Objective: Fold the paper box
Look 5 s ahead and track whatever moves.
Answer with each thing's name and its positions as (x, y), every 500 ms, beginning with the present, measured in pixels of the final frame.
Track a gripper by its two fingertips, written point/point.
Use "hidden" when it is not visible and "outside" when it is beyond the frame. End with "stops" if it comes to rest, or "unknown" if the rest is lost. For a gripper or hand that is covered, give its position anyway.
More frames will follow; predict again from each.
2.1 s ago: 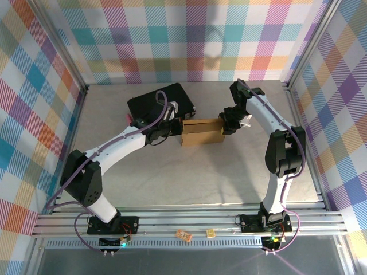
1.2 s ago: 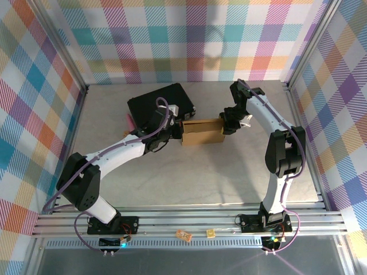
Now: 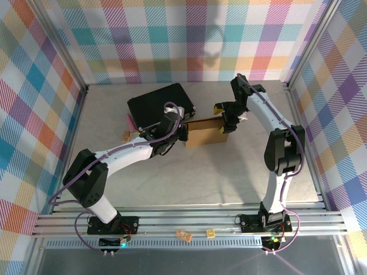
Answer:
robot's right gripper: (216, 115)/(221, 130) (229, 110)/(234, 128) (235, 119)/(238, 134) (245, 116)/(248, 117) (233, 128)/(237, 125) (234, 126)/(238, 122) (234, 125)/(239, 119) (233, 123)/(233, 122) (231, 122)/(231, 122) stops

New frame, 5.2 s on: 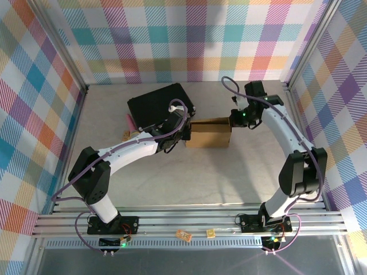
brown cardboard box: (208, 133) (208, 139) (208, 140) (207, 141) stops
robot's left gripper: (185, 129)/(185, 129) (185, 129)/(185, 129) (186, 129)/(186, 129) (184, 134)/(190, 131) (183, 138)/(189, 133) (183, 139)/(189, 136) (180, 147)/(188, 142) (176, 145)/(179, 128) (184, 141)/(184, 127) (186, 139)/(185, 129) (185, 140)/(185, 134)
robot's right gripper: (230, 124)/(230, 124) (231, 134)/(231, 134) (230, 135)/(231, 135) (231, 136)/(231, 136) (230, 136)/(230, 136) stops

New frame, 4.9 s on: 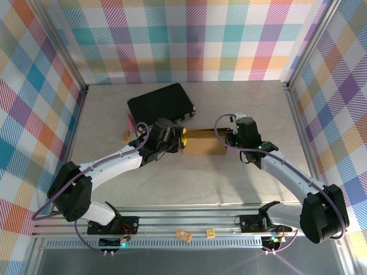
robot's right gripper: (229, 133)/(229, 133) (229, 133)/(229, 133) (228, 135)/(228, 135) (227, 135)/(227, 135) (227, 135)/(227, 135) (226, 136)/(228, 135) (222, 143)/(230, 141) (221, 143)/(233, 142) (232, 124)/(238, 133) (227, 134)/(232, 142) (227, 140)/(231, 145)

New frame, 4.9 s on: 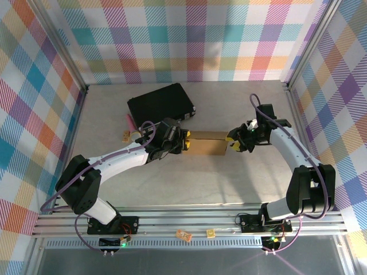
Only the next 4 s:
robot's left gripper: (189, 142)/(189, 135) (189, 142)/(189, 136) (189, 141)/(189, 137) (188, 141)/(188, 139) (186, 145)/(187, 142) (181, 166)/(182, 162) (169, 161)/(175, 151) (93, 149)/(116, 138) (101, 156)/(121, 150)
robot's right gripper: (227, 140)/(231, 145) (227, 139)/(232, 146) (226, 136)/(231, 143) (226, 136)/(229, 140) (227, 141)/(230, 144) (229, 159)/(232, 162) (231, 143)/(246, 157) (259, 141)/(279, 150) (243, 141)/(262, 142)

